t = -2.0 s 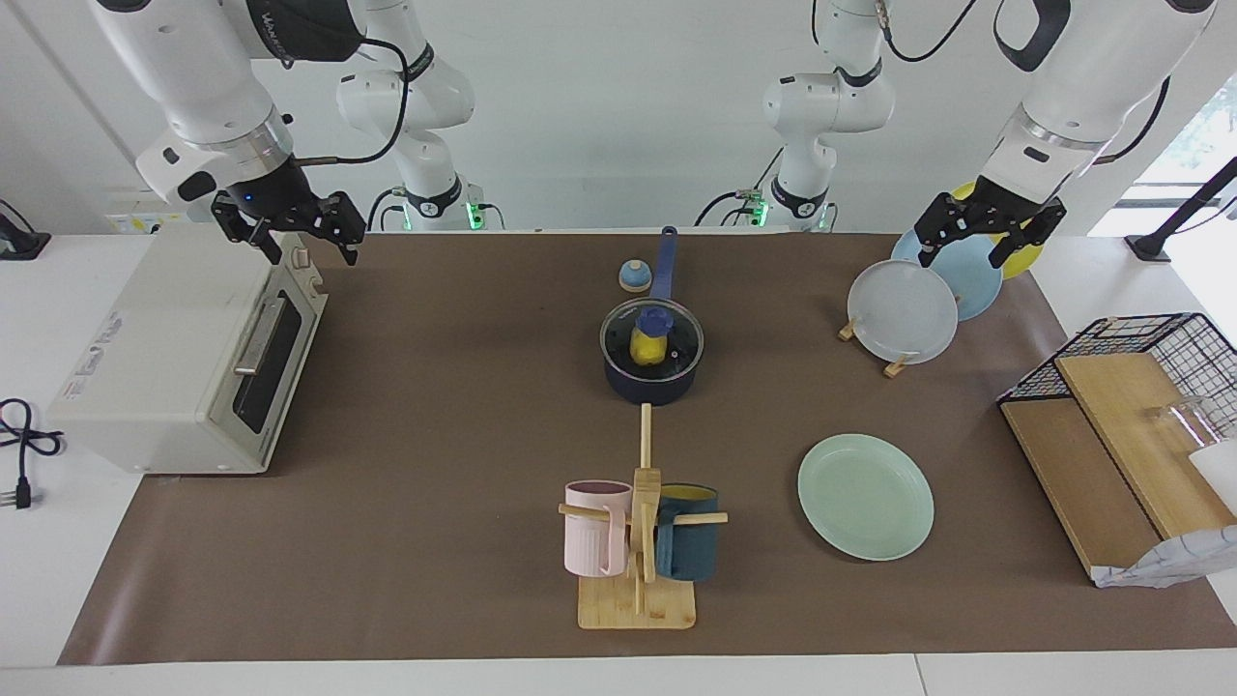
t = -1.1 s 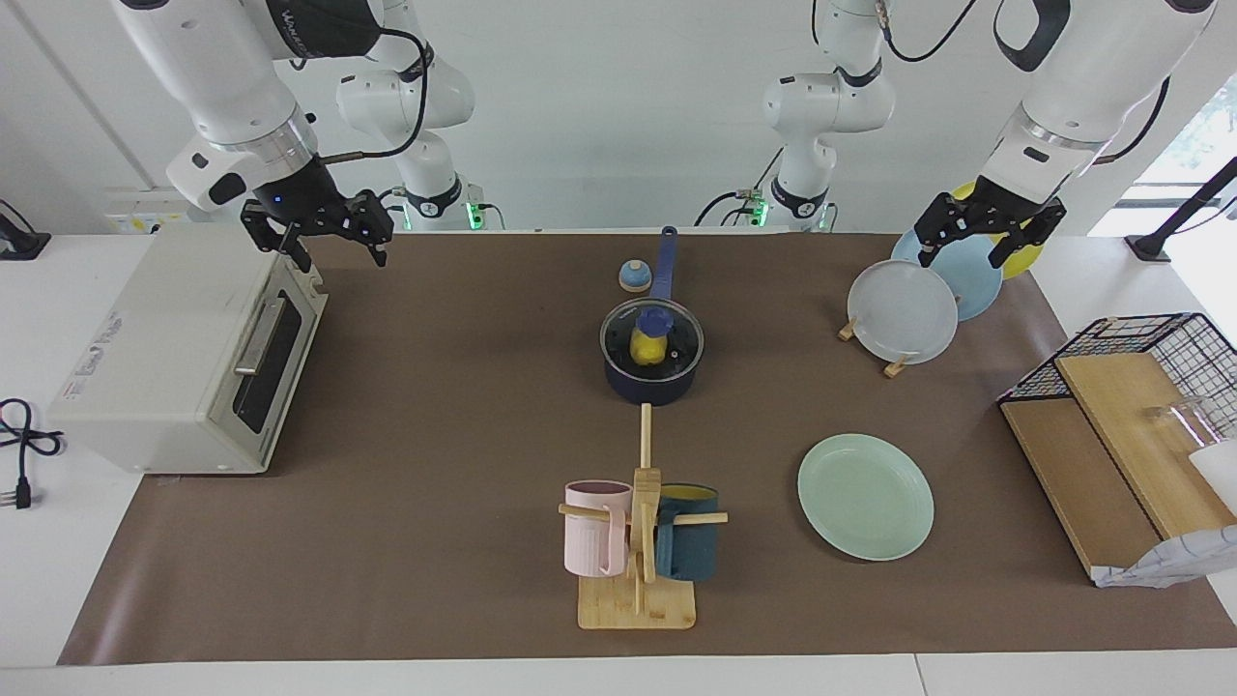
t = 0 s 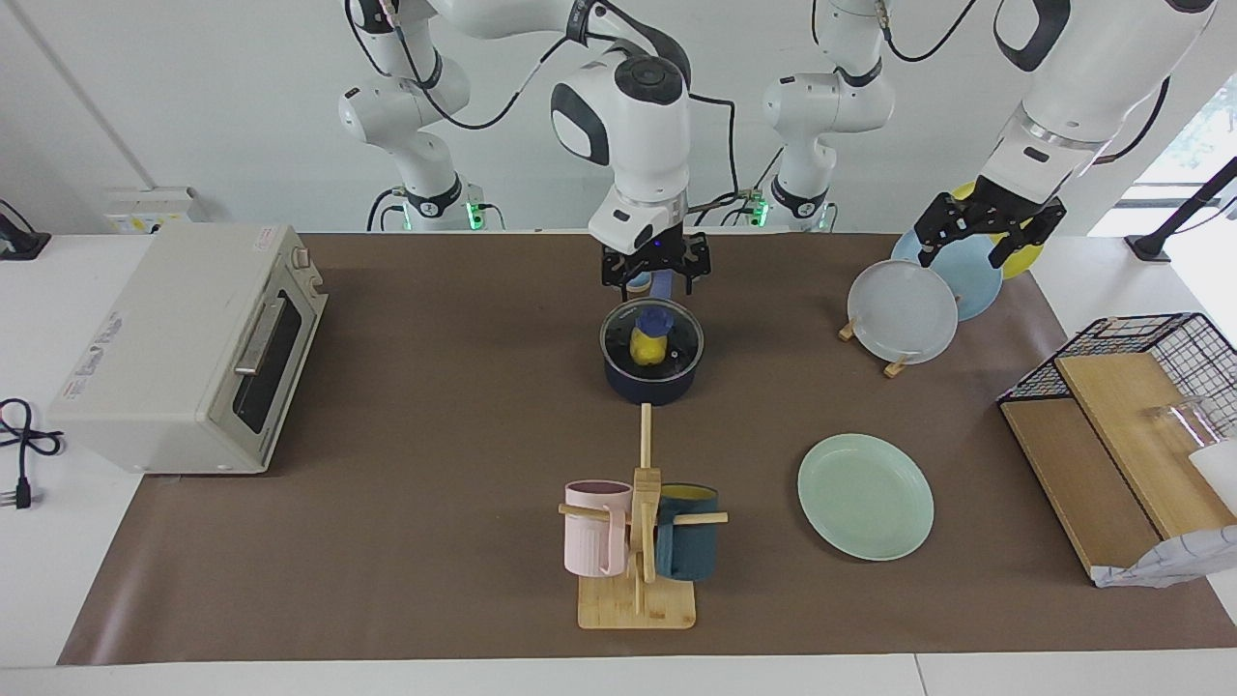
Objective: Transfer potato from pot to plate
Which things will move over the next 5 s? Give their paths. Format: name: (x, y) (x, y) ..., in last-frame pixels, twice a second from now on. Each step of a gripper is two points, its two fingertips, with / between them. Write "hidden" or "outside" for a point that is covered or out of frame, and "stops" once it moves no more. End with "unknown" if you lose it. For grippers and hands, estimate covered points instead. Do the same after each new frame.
glass lid with blue knob: (651, 338) (651, 338) (651, 338) (651, 338) (651, 338) (651, 338) (651, 338) (615, 348) (473, 396) (387, 418) (376, 421)
robot's left gripper: (928, 262)/(994, 262) (928, 262)/(994, 262) (928, 262)/(994, 262) (928, 262)/(994, 262) (928, 262)/(994, 262) (928, 262)/(994, 262) (928, 262)/(994, 262) (925, 262)/(990, 262) (771, 281)/(832, 277) (636, 335)/(688, 333) (627, 344)/(677, 343)
robot's right gripper: (626, 298)/(684, 291) (619, 306)/(673, 298) (614, 319)/(667, 311) (626, 327)/(678, 319) (630, 330)/(679, 321) (634, 334)/(678, 325) (638, 335)/(674, 328) (619, 327)/(657, 320) (443, 403)/(485, 390) (365, 418)/(405, 405) (359, 418)/(397, 406)

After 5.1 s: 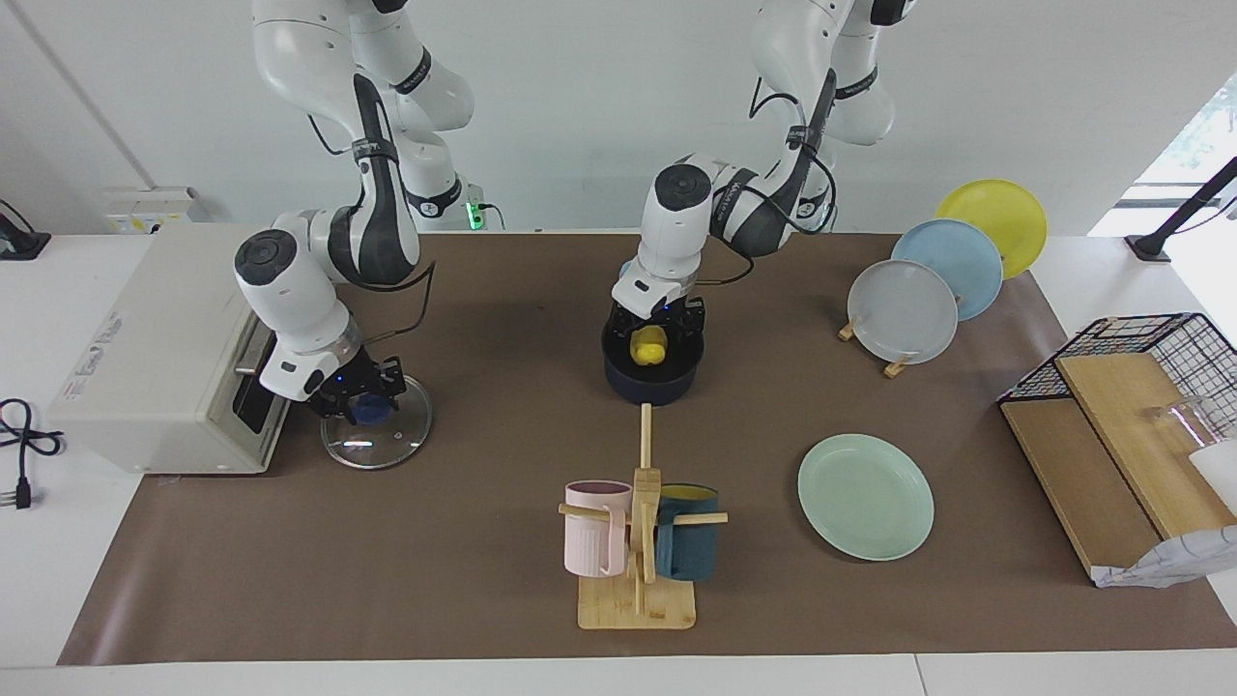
yellow potato: (649, 344) (649, 344) (649, 344) (670, 338) (748, 354) (872, 425) (876, 480) stops
robot's left gripper: (626, 346)/(676, 344) (626, 347)/(674, 344) (631, 351)/(665, 349) (636, 352)/(668, 350) (727, 342)/(764, 338) (879, 444)/(913, 439) (862, 491)/(896, 487) (865, 486)/(921, 482) (944, 361)/(1007, 354) (925, 260)/(986, 256) (922, 260)/(983, 256)
robot's right gripper: (356, 420)/(394, 408) (352, 424)/(390, 412) (340, 428)/(395, 409) (329, 396)/(391, 379) (289, 308)/(360, 303) (313, 276)/(382, 277) (304, 276)/(372, 278) stops

